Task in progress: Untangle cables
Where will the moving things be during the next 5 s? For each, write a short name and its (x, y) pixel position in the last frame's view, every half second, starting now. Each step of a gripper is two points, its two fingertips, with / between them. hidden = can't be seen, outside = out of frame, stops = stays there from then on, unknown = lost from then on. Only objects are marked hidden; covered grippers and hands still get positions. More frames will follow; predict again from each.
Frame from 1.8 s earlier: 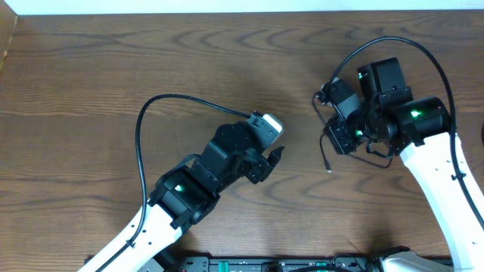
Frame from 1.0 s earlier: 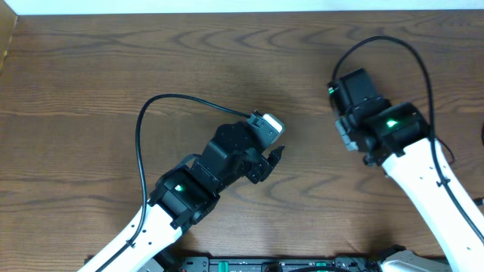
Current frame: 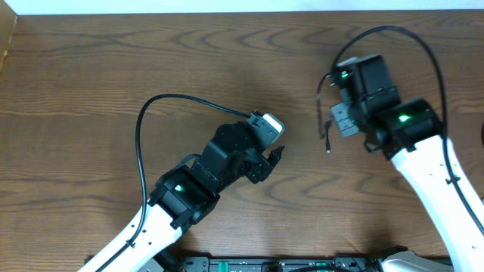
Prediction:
thin black cable: (337, 109) (411, 85) (442, 59) (469, 38) (475, 32) (475, 55) (476, 74) (476, 80) (477, 82) stops
robot's left gripper: (262, 128)/(283, 147) (266, 131)/(286, 151) (269, 133)/(289, 153) (270, 133)/(291, 151) (277, 133)/(297, 150) (277, 134)/(297, 151) (277, 134)/(297, 151) (279, 137)/(299, 155) (280, 137)/(299, 155) (276, 136)/(296, 155) (273, 140)/(293, 159)
robot's right gripper: (355, 104)/(355, 104) (417, 54)/(417, 54) outside outside outside outside outside outside outside outside outside

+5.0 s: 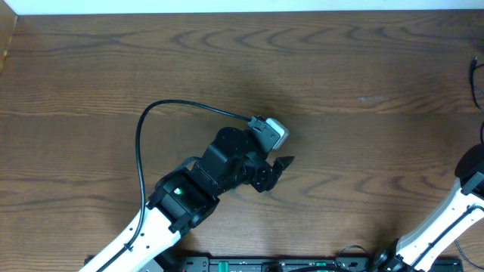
robot's left gripper: (273, 140)/(293, 159) (223, 131)/(249, 144) (193, 134)/(223, 143) (166, 127)/(205, 132) (162, 127)/(207, 132) (157, 123)/(201, 125) (146, 129)/(192, 126) (138, 144)/(184, 141) (127, 167)/(172, 162) (129, 184)/(172, 179) (133, 188)/(175, 182)
robot's right gripper: outside (482, 55)/outside (410, 42)/(452, 51) (366, 55)/(408, 57) (365, 65)/(407, 69) (377, 62)/(424, 66) (393, 69)/(449, 73) (385, 120)/(435, 126) (386, 168)/(435, 173) (376, 176)/(421, 183) (376, 175)/(419, 183)

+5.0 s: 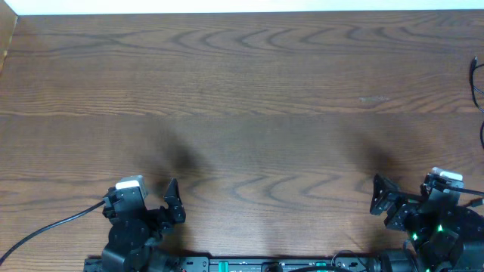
robot's left gripper: (133, 188)/(175, 182) (133, 190)/(174, 184) (133, 192)/(174, 186) (125, 200)/(166, 190) (114, 175)/(158, 166) (144, 166)/(185, 171) (145, 169)/(184, 172) (141, 156)/(182, 160) (140, 152)/(181, 156) (134, 155)/(174, 154) (129, 157)/(169, 153)
robot's right gripper: (376, 175)/(419, 183) (376, 178)/(418, 188) (376, 178)/(418, 188) (374, 189)/(416, 200) stops

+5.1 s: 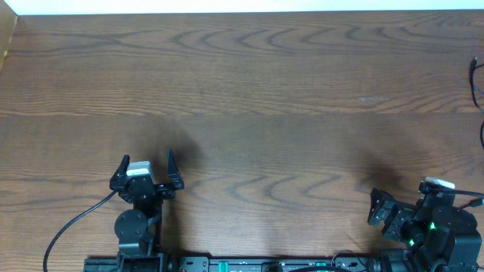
robot's right gripper: (374, 190)/(415, 201) (374, 190)/(415, 201) (374, 190)/(415, 201) (381, 162)/(425, 170) (371, 152)/(415, 154) (367, 151)/(410, 152) (366, 152)/(410, 151) (373, 150)/(416, 153) stops

